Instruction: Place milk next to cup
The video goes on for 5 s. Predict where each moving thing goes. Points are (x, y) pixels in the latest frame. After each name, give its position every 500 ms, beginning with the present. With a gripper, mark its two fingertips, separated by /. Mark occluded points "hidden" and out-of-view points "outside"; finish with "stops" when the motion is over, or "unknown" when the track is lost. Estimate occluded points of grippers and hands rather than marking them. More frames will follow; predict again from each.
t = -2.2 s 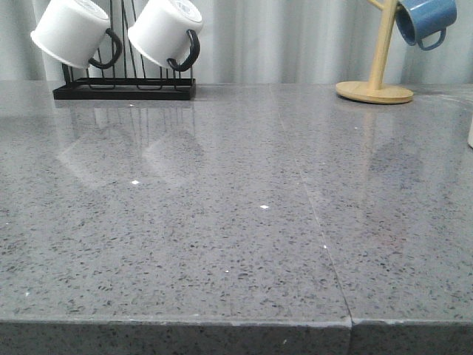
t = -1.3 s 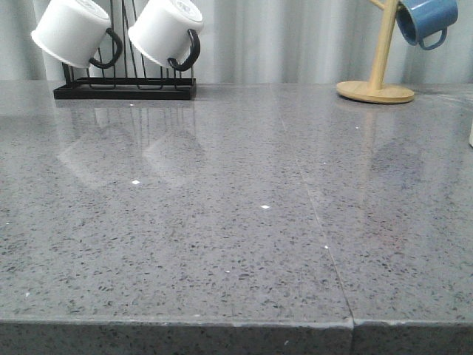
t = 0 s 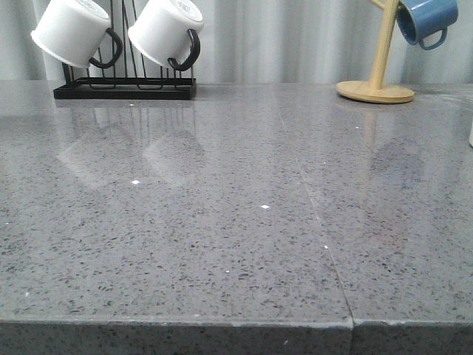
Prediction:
white HOME mug: (472, 132) (472, 132) (472, 132) (472, 117) (456, 69) (377, 44) (274, 65) (269, 83) (263, 100) stops
robot's right gripper: outside outside outside outside outside (452, 13)/(455, 13) (316, 66)/(318, 66) (304, 99)/(305, 99) (302, 107)/(325, 105) (398, 56)/(398, 56) outside

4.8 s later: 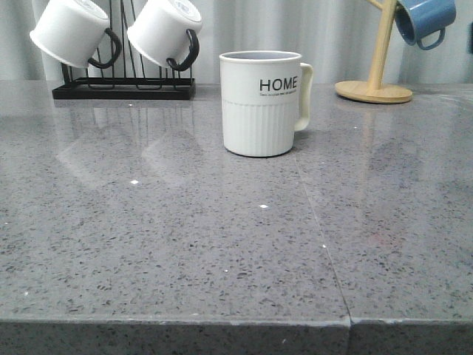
blue and white milk carton: hidden hidden hidden hidden hidden hidden hidden (51, 42) (134, 61) (171, 71) (173, 72)
robot's left gripper: outside outside outside outside outside outside outside outside (159, 4)/outside (152, 8)/outside outside

